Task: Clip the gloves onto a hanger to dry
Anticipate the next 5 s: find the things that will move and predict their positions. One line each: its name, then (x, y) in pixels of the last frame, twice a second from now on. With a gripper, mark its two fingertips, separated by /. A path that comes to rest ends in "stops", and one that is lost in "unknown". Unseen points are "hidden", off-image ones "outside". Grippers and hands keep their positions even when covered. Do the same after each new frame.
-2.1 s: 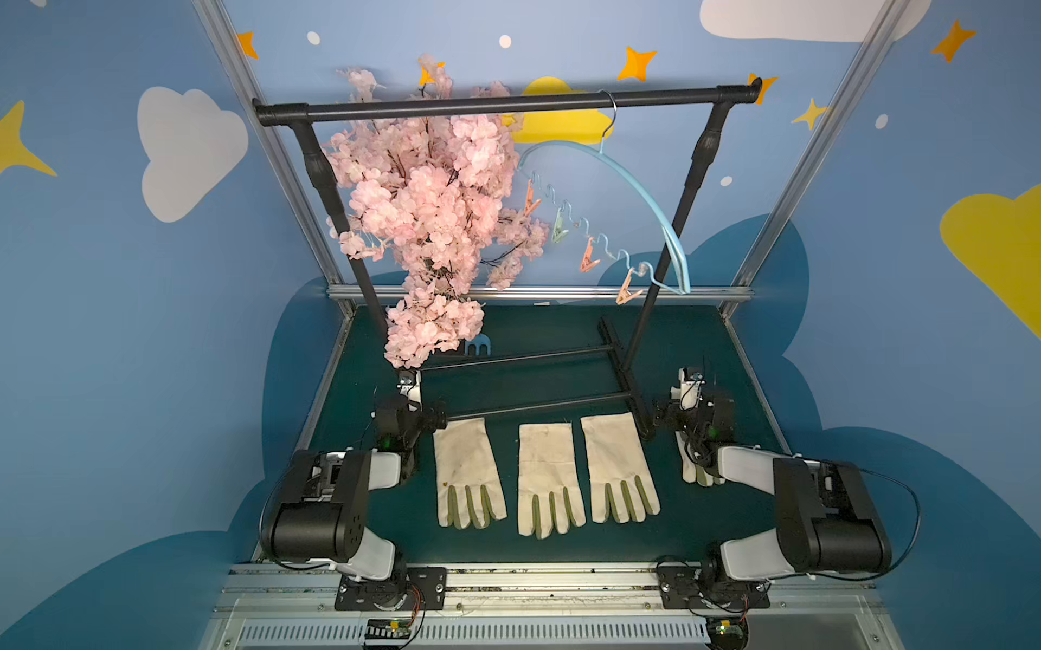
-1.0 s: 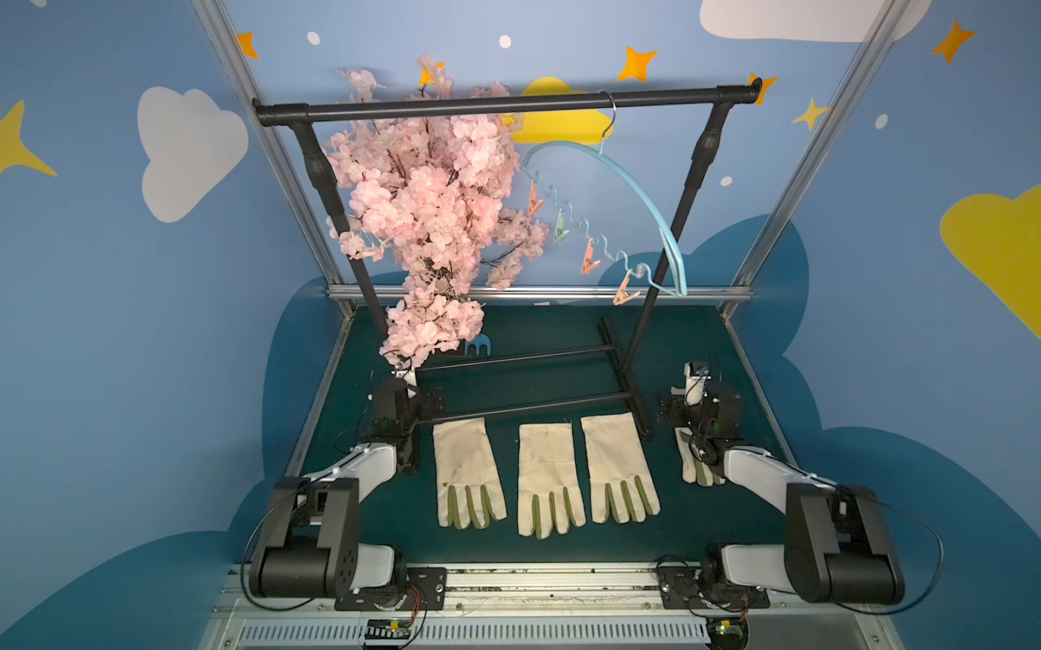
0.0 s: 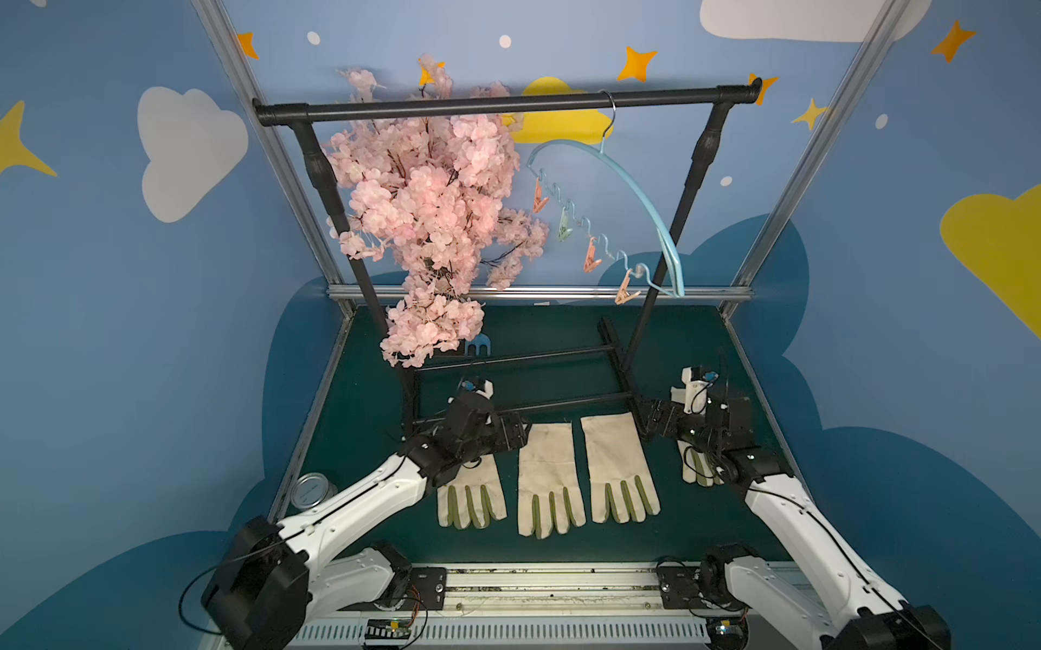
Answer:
light blue clip hanger: (608, 211) (606, 213) (606, 213) (607, 213) (602, 214) (592, 216) (587, 216) (576, 216) (567, 210) (558, 203) (566, 210)
robot's left gripper: (495, 431)/(530, 425) (557, 433)/(591, 428) (563, 397)/(600, 397) (581, 269)/(622, 272) (597, 252)/(637, 257) (577, 250)/(619, 257) (560, 248)/(603, 258) (543, 256)/(587, 267) (537, 244)/(581, 255) (504, 229)/(551, 242) (480, 236)/(529, 251)
robot's right gripper: (646, 398)/(679, 403) (641, 408)/(672, 411) (635, 379)/(664, 377) (651, 305)/(673, 302) (621, 278)/(639, 269) (592, 287)/(610, 274) (579, 281)/(599, 266) (574, 283)/(594, 268) (568, 284)/(587, 269) (568, 283)/(588, 267) (551, 278)/(571, 262)

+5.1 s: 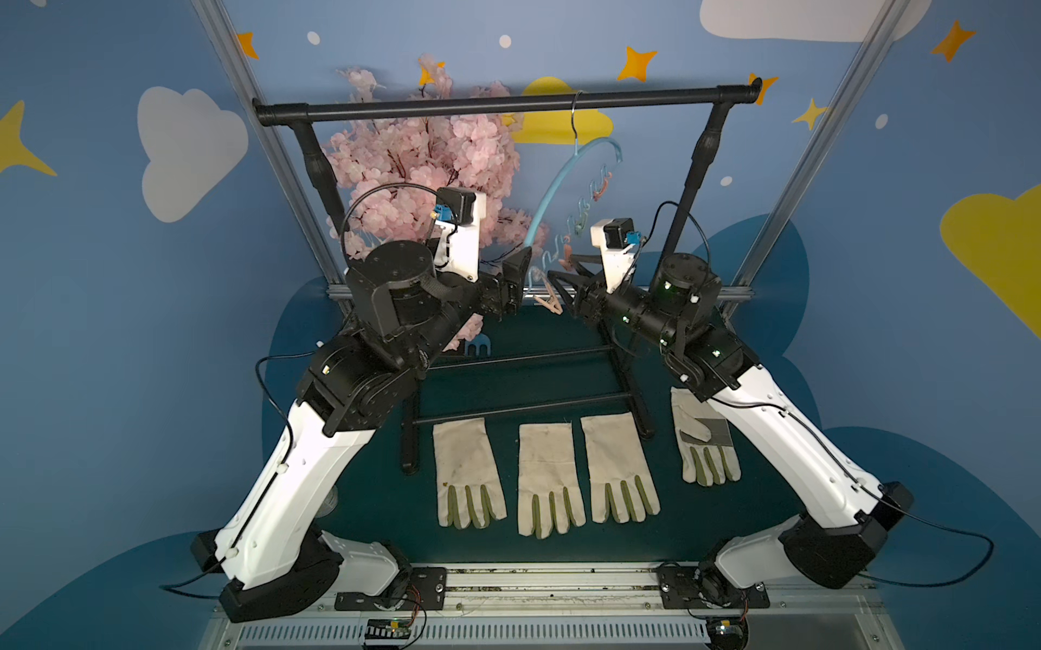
light blue clip hanger: (568, 211) (556, 213) (556, 212) (555, 211) (556, 214) (562, 213) (550, 212) (523, 214) stops
robot's left gripper: (480, 237)/(529, 252) (506, 244)/(545, 256) (499, 244)/(511, 248) (470, 233)/(476, 235) (473, 232)/(514, 249) (502, 243)/(539, 257) (517, 247)/(521, 249) (472, 250)/(477, 252) stops
robot's right gripper: (548, 277)/(567, 261) (540, 276)/(559, 260) (555, 271)/(577, 255) (596, 231)/(616, 221) (581, 236)/(601, 226) (572, 241)/(592, 230) (573, 242)/(593, 230) (589, 225)/(610, 213) (566, 227)/(585, 213) (562, 216)/(580, 199) (555, 219)/(571, 204)

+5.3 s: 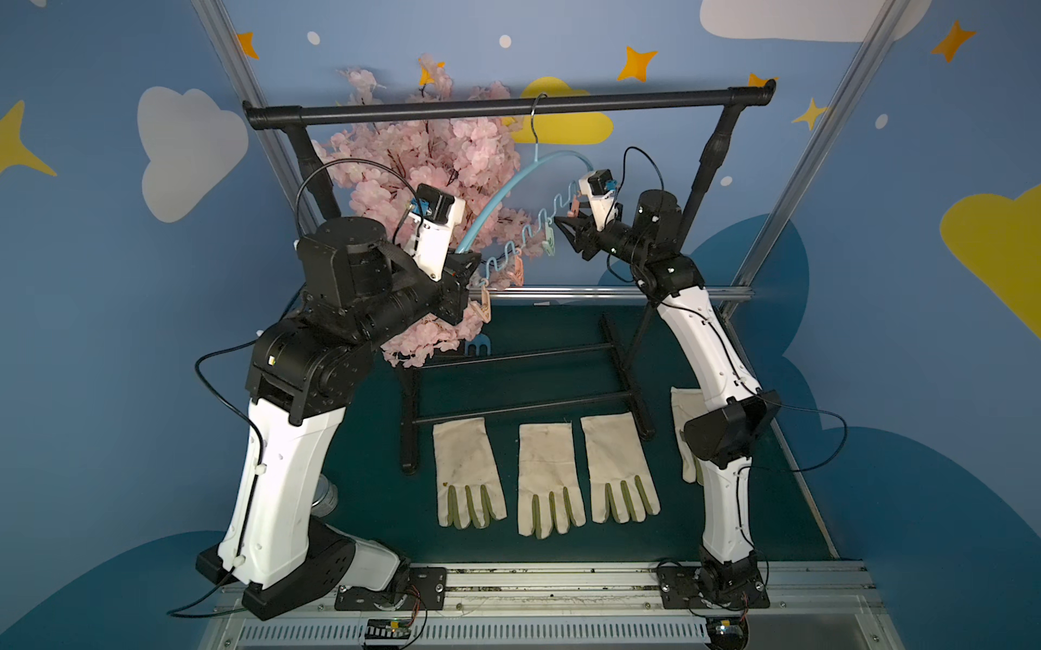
robot's right gripper: (555, 217)/(569, 204) (554, 216)/(568, 203) (555, 213)/(570, 198) (554, 211)/(568, 197) (556, 209)/(571, 195) (563, 204)/(571, 197) (555, 213)/(573, 194) (548, 232)/(563, 217) (551, 235)/(566, 216) (541, 237)/(555, 219) (540, 238)/(550, 224)

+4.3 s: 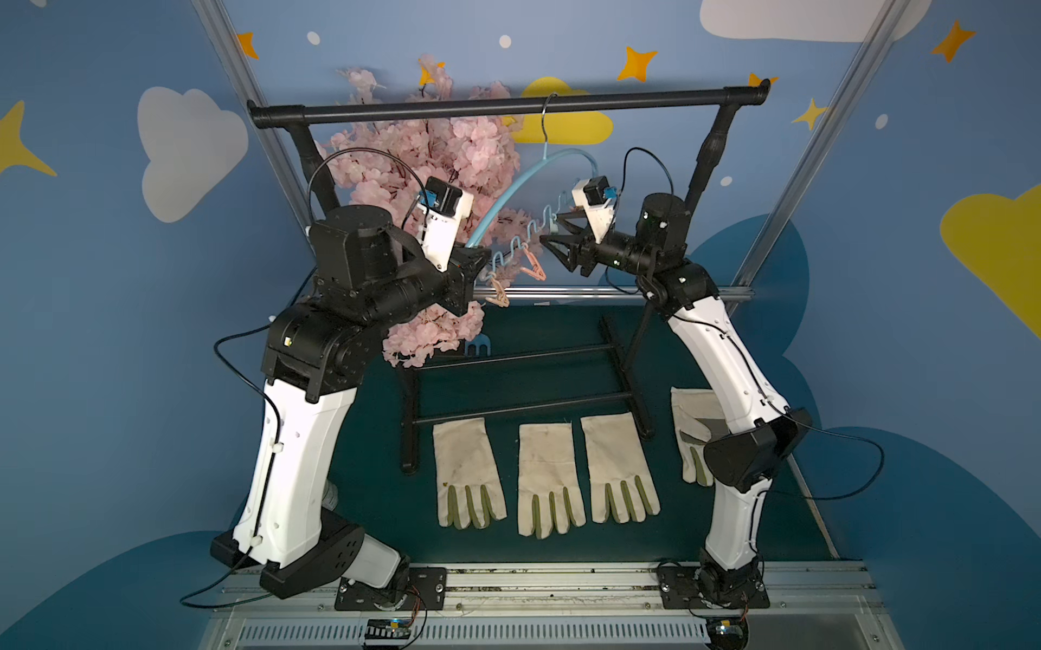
robot's left gripper: (486, 252)/(490, 255) (487, 253)/(491, 255) (487, 253)/(491, 255) (487, 253)/(491, 255) (487, 253)/(491, 255) (486, 254)/(502, 264) (455, 286)/(489, 304) (437, 399)/(458, 399) (428, 442)/(447, 436) (425, 437)/(443, 430) (438, 433)/(438, 433)

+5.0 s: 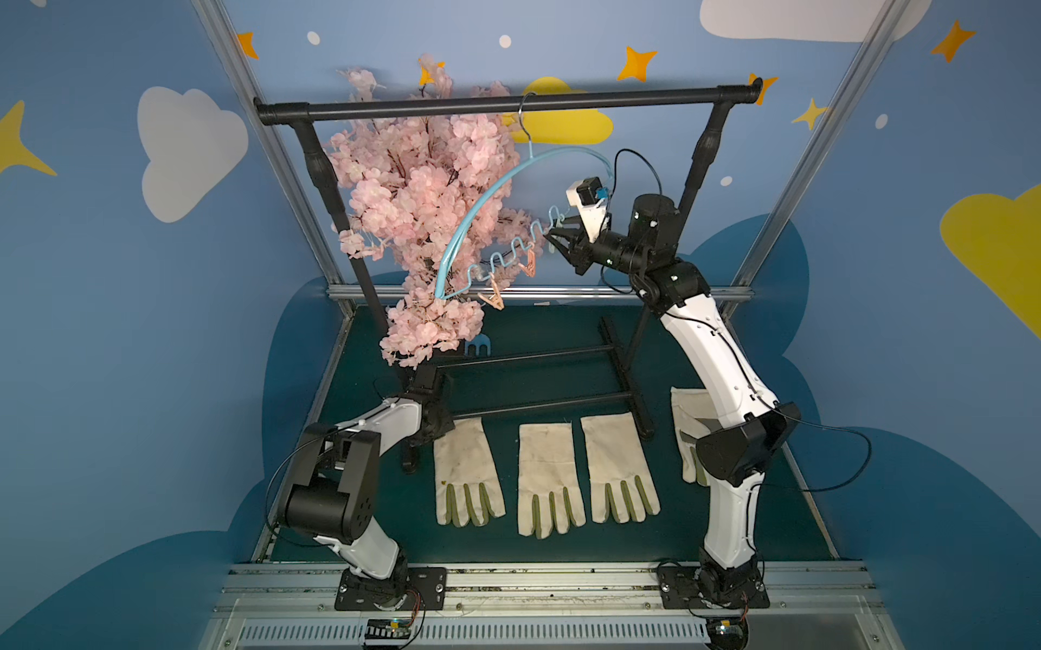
cream glove with green fingers: (467, 470) (457, 455) (503, 379) (506, 328) (526, 305) (532, 297) (531, 291) (532, 290) (534, 296) stops
robot's left gripper: (437, 433)/(438, 433) (450, 404)/(450, 404) (491, 344)/(492, 344) (503, 296)/(503, 296) (515, 260)/(516, 260) (521, 248)/(521, 248) (522, 241)/(523, 242) (524, 241)/(525, 241) (525, 245)/(525, 245) stops

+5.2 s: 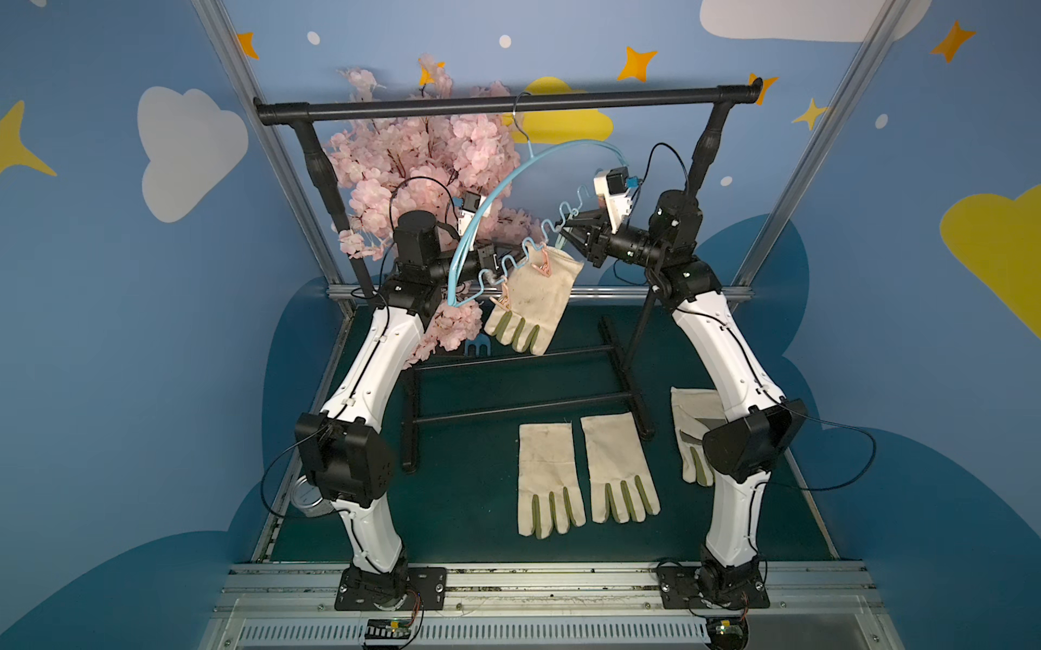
light blue clip hanger: (520, 213) (520, 213) (511, 214) (496, 217) (494, 218) (502, 222) (513, 225) (521, 226) (524, 226) (510, 226) (500, 225)
cream glove with green fingers: (534, 299) (534, 295) (530, 292) (529, 289) (534, 282) (525, 288) (520, 292) (512, 294) (511, 291) (516, 288) (519, 292)
robot's left gripper: (525, 251)/(525, 251) (526, 242)/(526, 242) (526, 241)/(527, 241) (525, 249)/(525, 249) (516, 261)/(528, 265) (488, 293)/(511, 296) (460, 339)/(487, 341) (449, 303)/(484, 313) (480, 288)/(518, 304) (483, 276)/(524, 296) (479, 275)/(496, 282)
robot's right gripper: (556, 225)/(560, 219) (557, 226)/(561, 220) (555, 230)/(564, 216) (555, 231)/(565, 215) (554, 233)/(566, 217) (568, 260)/(583, 245) (549, 293)/(562, 275) (515, 279)/(527, 260) (499, 283)/(513, 262) stops

